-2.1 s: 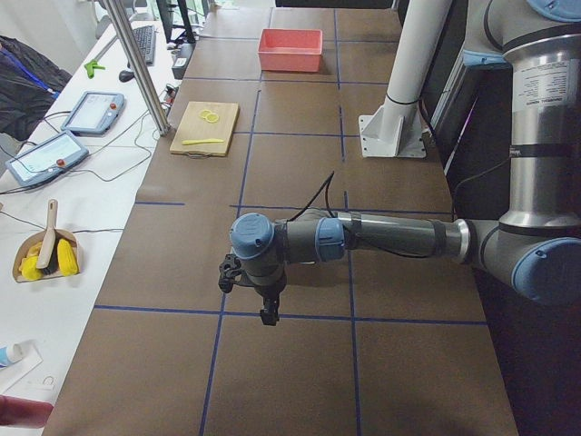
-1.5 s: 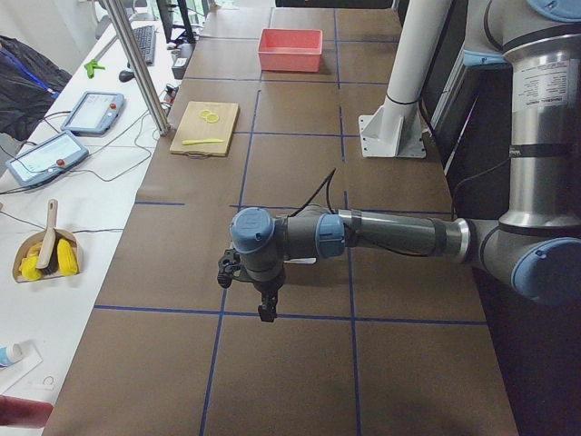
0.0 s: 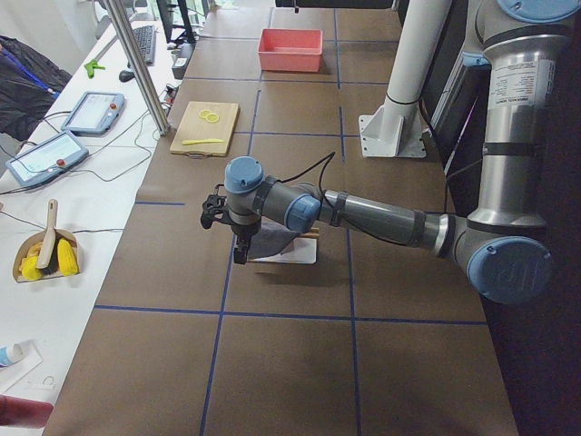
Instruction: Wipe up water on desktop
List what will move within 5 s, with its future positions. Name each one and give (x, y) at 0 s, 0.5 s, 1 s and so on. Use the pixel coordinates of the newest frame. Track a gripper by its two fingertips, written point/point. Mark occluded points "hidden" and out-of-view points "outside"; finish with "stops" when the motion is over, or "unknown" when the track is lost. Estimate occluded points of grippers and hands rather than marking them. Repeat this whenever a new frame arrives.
dark grey cloth: (268, 239) (268, 239) (268, 239) (268, 238) (268, 236) (268, 234) (267, 212) (265, 181) (263, 150) (261, 125) (263, 108)
robot's left gripper: (243, 262)/(251, 234) (256, 249)/(261, 223) (262, 248)/(267, 223) (264, 241)/(266, 231) (265, 234)/(265, 233) (266, 227)/(266, 227) (267, 198)/(267, 198) (258, 165)/(257, 165) (256, 135)/(256, 134) (257, 111)/(257, 110) (259, 91)/(259, 91)
robot's right gripper: (296, 12)/(295, 6) (296, 12)/(295, 6) (297, 12)/(295, 6) (297, 12)/(295, 6) (297, 12)/(295, 6) (297, 12)/(295, 6) (294, 14)/(291, 8) (286, 26)/(277, 21) (278, 41)/(265, 35) (275, 58)/(259, 52) (280, 75)/(262, 67)

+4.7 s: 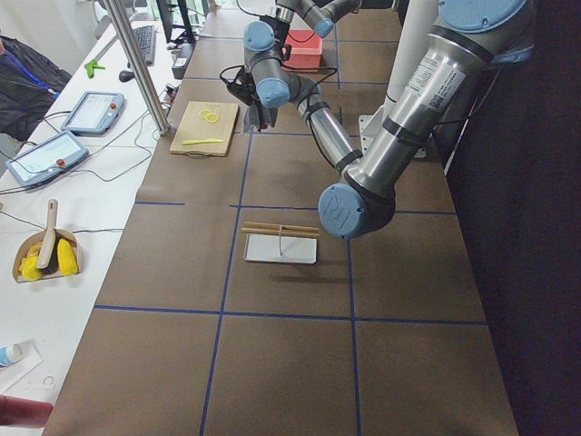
dark grey cloth: (260, 115) (265, 102) (269, 95) (272, 88) (274, 84) (273, 84) (277, 89) (283, 95) (275, 80) (271, 64) (271, 50)
robot's left gripper: (257, 100)/(256, 100) (263, 86)/(263, 86) (271, 75)/(271, 74) (274, 67)/(273, 67) (277, 64)/(277, 64) (277, 65)/(277, 64) (279, 65)/(275, 63) (285, 81)/(270, 67) (284, 112)/(271, 92) (273, 145)/(270, 125) (254, 188)/(263, 169)
robot's right gripper: (277, 69)/(260, 62) (283, 77)/(265, 69) (287, 78)/(268, 71) (289, 80)/(270, 73) (289, 80)/(271, 74) (283, 81)/(279, 80) (282, 80)/(281, 80) (280, 79)/(280, 79) (276, 78)/(275, 77) (265, 61)/(265, 61) (262, 42)/(262, 42)

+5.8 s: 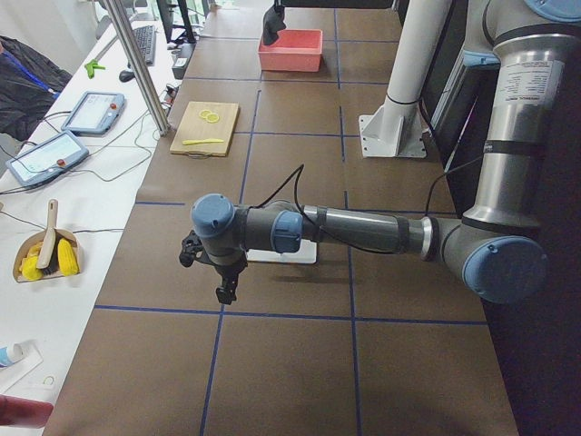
dark grey cloth: (272, 25) (277, 45) (282, 65) (287, 86) (284, 108) (282, 103) (280, 93) (279, 82) (281, 56) (284, 30) (288, 33)
robot's left gripper: (234, 300)/(245, 269) (245, 320)/(253, 286) (251, 322)/(259, 288) (251, 317)/(259, 284) (251, 317)/(260, 284) (252, 318)/(260, 285) stops
robot's right gripper: (277, 18)/(277, 18) (276, 17)/(276, 16) (282, 45)/(282, 44) (293, 74)/(293, 74) (290, 104)/(290, 104) (288, 106)/(288, 105) (288, 77)/(287, 77) (282, 70)/(282, 70) (280, 41)/(280, 41) (287, 17)/(286, 16) (295, 8)/(295, 7)

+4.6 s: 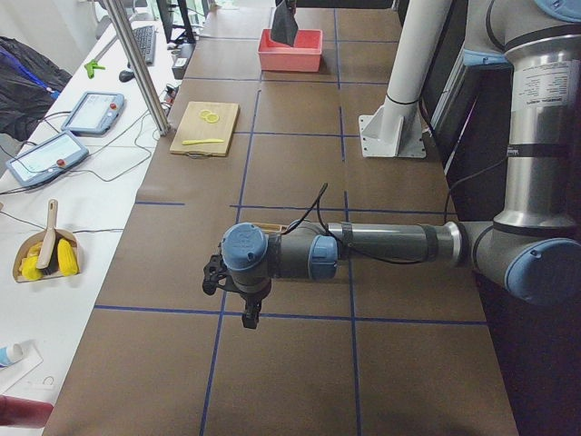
dark grey cloth: (284, 25) (289, 35) (292, 42) (292, 44) stops
robot's left gripper: (256, 320)/(263, 286) (255, 319)/(263, 286) (256, 320)/(263, 286) (256, 321)/(263, 287) (254, 320)/(262, 286) (253, 321)/(265, 289) (259, 328)/(271, 296) (265, 335)/(276, 303) stops
robot's right gripper: (289, 13)/(289, 13) (295, 7)/(295, 7) (296, 10)/(293, 4) (298, 11)/(294, 2) (299, 3)/outside outside outside (301, 1)/outside (302, 3)/outside stops

